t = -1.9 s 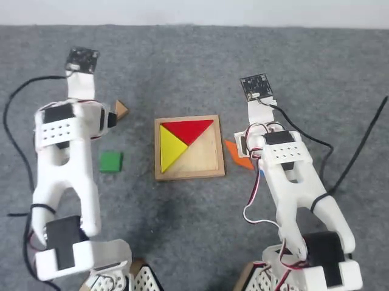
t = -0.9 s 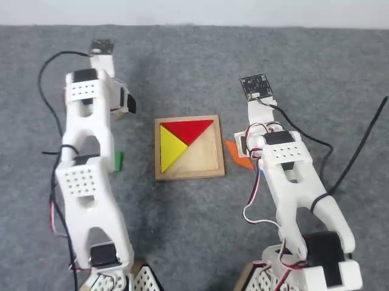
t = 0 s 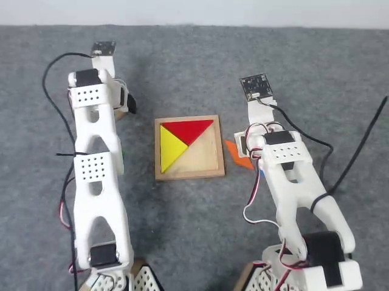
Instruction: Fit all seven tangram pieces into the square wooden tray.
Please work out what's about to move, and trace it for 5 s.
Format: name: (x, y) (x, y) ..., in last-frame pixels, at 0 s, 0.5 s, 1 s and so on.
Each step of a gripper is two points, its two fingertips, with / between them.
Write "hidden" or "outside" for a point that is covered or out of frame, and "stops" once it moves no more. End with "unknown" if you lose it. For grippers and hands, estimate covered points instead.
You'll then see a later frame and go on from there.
small tan wooden triangle: (120, 110) (119, 110) (119, 111) (118, 112) (117, 113) (116, 114) (115, 115) (115, 115) (115, 115) (113, 115) (109, 109)
left gripper: (108, 113)/(134, 111) (109, 114)/(130, 112) (108, 114)/(128, 114) (108, 115)/(126, 115) (106, 116)/(127, 114) (105, 116)/(127, 112) (104, 117)/(128, 111) (104, 117)/(127, 114) (105, 118)/(126, 116) (106, 118)/(122, 117) (103, 111)/(118, 110)

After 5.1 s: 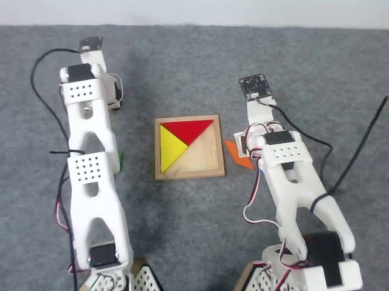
small tan wooden triangle: (108, 107) hidden hidden hidden hidden hidden (189, 159) (189, 159) (189, 159) hidden (184, 167)
left gripper: (102, 110)/(117, 108) (103, 108)/(117, 107) (108, 113)/(123, 112) (139, 132)/(153, 133) (161, 151)/(176, 152) (169, 156)/(188, 157) (136, 149)/(156, 146) (74, 140)/(92, 132) (66, 148)/(81, 141) (66, 148)/(81, 141) (68, 152)/(84, 145)
right gripper: (258, 153)/(266, 151) (258, 153)/(266, 151) (258, 153)/(267, 151) (261, 152)/(269, 150) (261, 152)/(269, 150) (261, 152)/(269, 150) (245, 151)/(253, 148) (211, 150)/(218, 147) (192, 157)/(198, 152) (187, 161)/(192, 156) (197, 155)/(203, 150)

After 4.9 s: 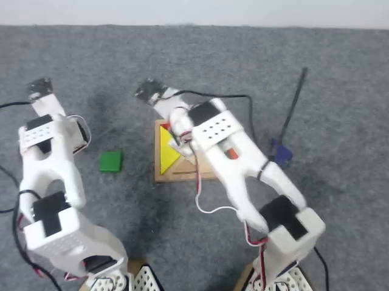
small tan wooden triangle: (184, 167) (184, 167) (176, 170) stops
purple triangle: (281, 155) (281, 155) (281, 155) (281, 155) (281, 155) (281, 155) (281, 155) hidden (286, 151) (289, 148) hidden
left gripper: (66, 148)/(81, 141) (78, 169)/(95, 164) (78, 169)/(95, 164) (78, 169)/(95, 164) (80, 169)/(96, 164) (82, 169)/(99, 165) stops
right gripper: (196, 152)/(201, 147) (203, 167)/(208, 162) (188, 171)/(193, 166) (208, 165)/(213, 160) (229, 159)/(237, 155) (254, 153)/(265, 151) (272, 149)/(288, 149) (270, 151)/(290, 149) (279, 152)/(295, 148) (273, 147)/(288, 145) (231, 147)/(246, 141)

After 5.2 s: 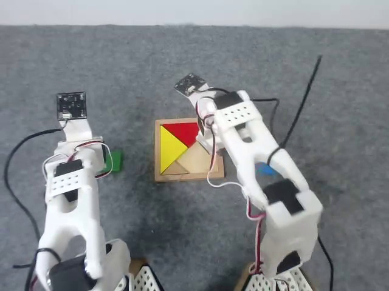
small tan wooden triangle: (176, 170) (176, 170) (176, 170) (176, 170) (176, 170) (176, 170) (176, 170) (166, 169) stops
purple triangle: hidden (215, 147) (213, 149) (210, 152) (208, 155) (205, 156) (202, 156) hidden hidden hidden hidden
square wooden tray: (189, 150) (189, 150) (189, 150) (189, 150) (189, 150) (189, 150) (189, 150) (181, 149) stops
large red triangle: (188, 132) (188, 132) (188, 132) (188, 132) (188, 132) (188, 132) (188, 132) (180, 131) (174, 129) stops
large yellow triangle: (170, 149) (170, 149) (170, 149) (170, 149) (170, 149) (170, 149) (170, 149) (161, 148) stops
orange parallelogram: hidden (239, 155) (239, 155) (240, 156) (240, 157) (241, 158) (242, 159) (224, 182) (226, 180) (226, 179) (226, 177)
right gripper: (215, 147)/(229, 140) (208, 147)/(222, 141) (205, 149)/(219, 143) (203, 151)/(217, 145) (200, 153)/(214, 147) (198, 159)/(212, 152) (197, 166)/(211, 158) (203, 160)/(216, 154) (204, 149)/(218, 144) (202, 155)/(215, 148) (193, 152)/(206, 145)

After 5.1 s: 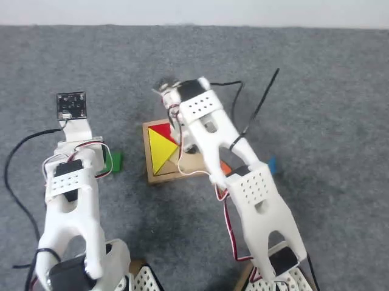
small tan wooden triangle: (168, 169) (168, 169) (169, 169) (169, 169) (170, 169) (171, 167) (176, 165) (182, 162) stops
square wooden tray: (180, 147) (180, 147) (180, 147) (179, 146) (179, 145) (179, 144) (182, 142) stops
large yellow triangle: (160, 150) (160, 150) (160, 150) (160, 150) (159, 150) (160, 149) (164, 147) (168, 146) stops
right gripper: (191, 151)/(204, 144) (185, 151)/(197, 143) (183, 149)/(195, 141) (188, 145)/(200, 138) (193, 141)/(205, 135) (195, 139)/(207, 133) (206, 130)/(218, 125) (219, 119)/(231, 115) (208, 128)/(218, 123) (200, 136)/(208, 128) (204, 128)/(212, 121)

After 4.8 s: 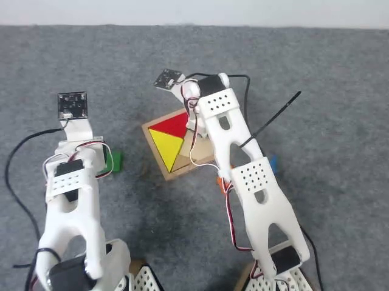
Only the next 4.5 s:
square wooden tray: (184, 140) (182, 139) (182, 139) (182, 139) (181, 138) (179, 136) (179, 136) (179, 136) (178, 137) (177, 138)
large red triangle: (176, 125) (173, 124) (173, 124) (173, 124) (172, 124) (169, 122) stops
left gripper: (85, 169)/(102, 166) (85, 169)/(102, 166) (85, 169)/(102, 166) (85, 169)/(102, 166) (85, 169)/(102, 166) (89, 168)/(106, 167) (97, 168)/(114, 168) (106, 168)/(123, 169) (103, 169)/(120, 169) (98, 170)/(115, 170)
right gripper: (204, 133)/(213, 126) (203, 123)/(211, 115) (200, 124)/(209, 117) (196, 136)/(204, 128) (201, 127)/(210, 119) (202, 122)/(210, 114) (207, 124)/(215, 116) (211, 125)/(220, 118) (210, 133)/(220, 126) (207, 143)/(217, 135)

